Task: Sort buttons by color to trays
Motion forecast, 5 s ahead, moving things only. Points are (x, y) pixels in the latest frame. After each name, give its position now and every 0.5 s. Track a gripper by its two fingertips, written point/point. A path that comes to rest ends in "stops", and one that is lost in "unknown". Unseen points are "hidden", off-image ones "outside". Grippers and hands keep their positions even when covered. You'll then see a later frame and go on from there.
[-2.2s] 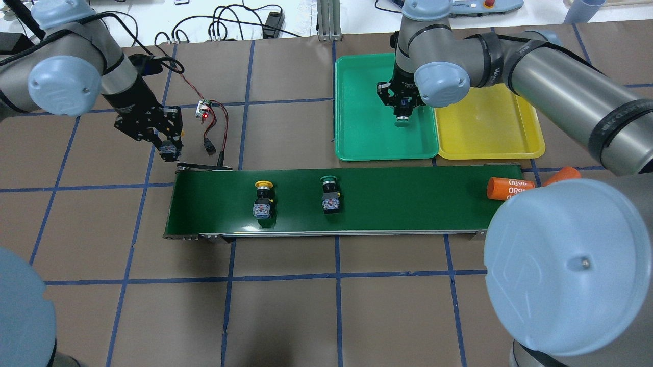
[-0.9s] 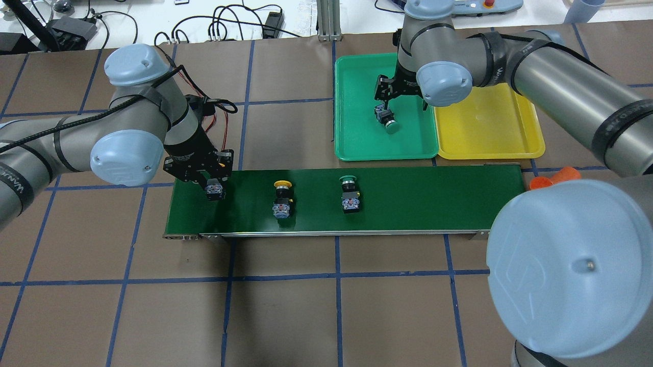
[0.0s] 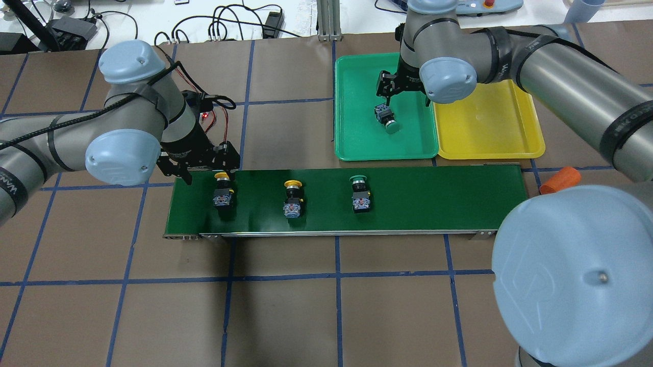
green push button: (360, 195) (371, 195) (379, 194) (387, 194) (394, 194) (401, 194) (408, 194) (416, 191) (417, 165) (410, 125) (409, 112)
yellow push button: (293, 200) (303, 200) (311, 199) (318, 199) (326, 199) (333, 199) (340, 199) (348, 199) (355, 198) (362, 198) (368, 198)
yellow push button: (222, 191) (235, 192) (242, 192) (249, 192) (256, 191) (263, 191) (270, 191) (277, 191) (284, 191) (291, 190) (297, 190)
robot's left gripper: (188, 165)/(228, 161) (170, 125)/(216, 121) (153, 103)/(203, 100) (146, 95)/(198, 92) (142, 92)/(195, 89) (138, 91)/(191, 88) (131, 85)/(187, 83) (126, 83)/(182, 81) stops
robot's right gripper: (392, 99)/(429, 100) (400, 96)/(438, 98) (414, 98)/(455, 100) (412, 124)/(453, 127) (404, 154)/(444, 158) (398, 182)/(438, 186) (395, 192)/(434, 196) (404, 200)/(432, 202) (409, 174)/(426, 176) (399, 124)/(416, 126) (402, 112)/(418, 112)

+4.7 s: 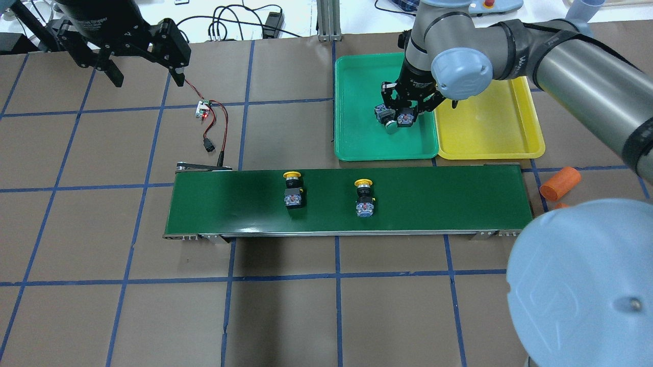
yellow push button: (364, 198) (372, 198) (381, 198) (388, 198) (396, 198) (404, 198) (411, 198) (420, 187) (440, 147) (472, 127) (495, 114)
yellow push button: (294, 190) (301, 190) (309, 190) (316, 190) (324, 190) (331, 190) (338, 190) (345, 190) (353, 190) (360, 189) (367, 189)
robot's right gripper: (398, 112)/(414, 114) (403, 111)/(424, 112) (405, 109)/(443, 110) (416, 151)/(458, 152) (403, 188)/(445, 191) (394, 200)/(434, 204) (397, 199)/(431, 202) (409, 193)/(426, 194) (428, 145)/(446, 145) (471, 115)/(488, 114) (485, 110)/(507, 109)

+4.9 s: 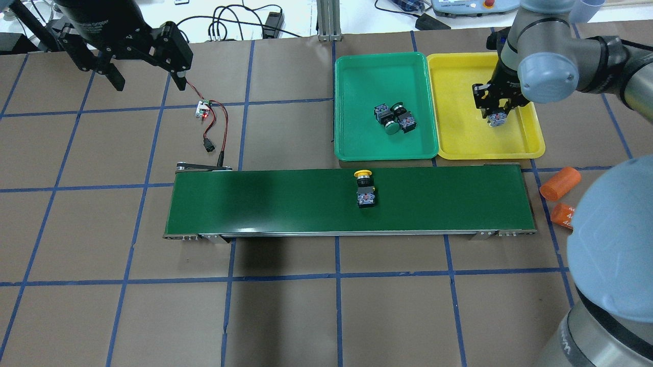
yellow push button: (365, 189) (374, 189) (381, 189) (387, 189) (395, 189) (402, 188) (413, 186) (438, 144) (461, 118) (472, 115) (464, 122)
robot's right gripper: (486, 112)/(505, 111) (479, 108)/(518, 107) (447, 125)/(491, 125) (402, 166)/(445, 164) (389, 187)/(430, 185) (390, 194)/(429, 192) (402, 196)/(423, 195) (417, 158)/(434, 157) (458, 118)/(475, 118) (464, 118)/(482, 118) (460, 113)/(499, 113)

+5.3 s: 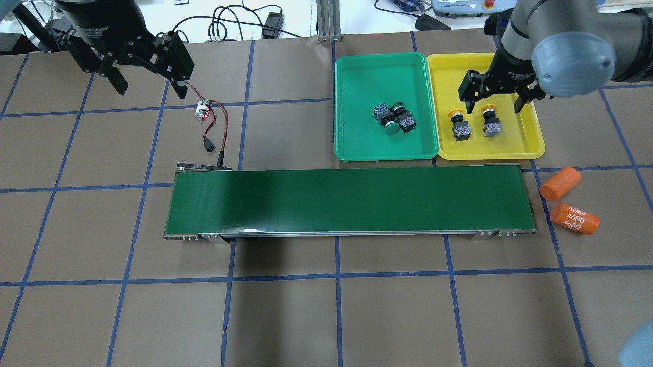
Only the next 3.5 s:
robot's left gripper: (128, 90)/(182, 94) (127, 90)/(182, 94) (127, 90)/(182, 93) (126, 89)/(181, 93) (125, 89)/(180, 93) (117, 79)/(174, 82) (120, 81)/(176, 84) (120, 84)/(177, 86)
robot's right gripper: (470, 109)/(514, 109) (476, 129)/(533, 126) (454, 169)/(516, 166) (451, 194)/(509, 191) (466, 186)/(524, 186) (476, 165)/(537, 166) stops

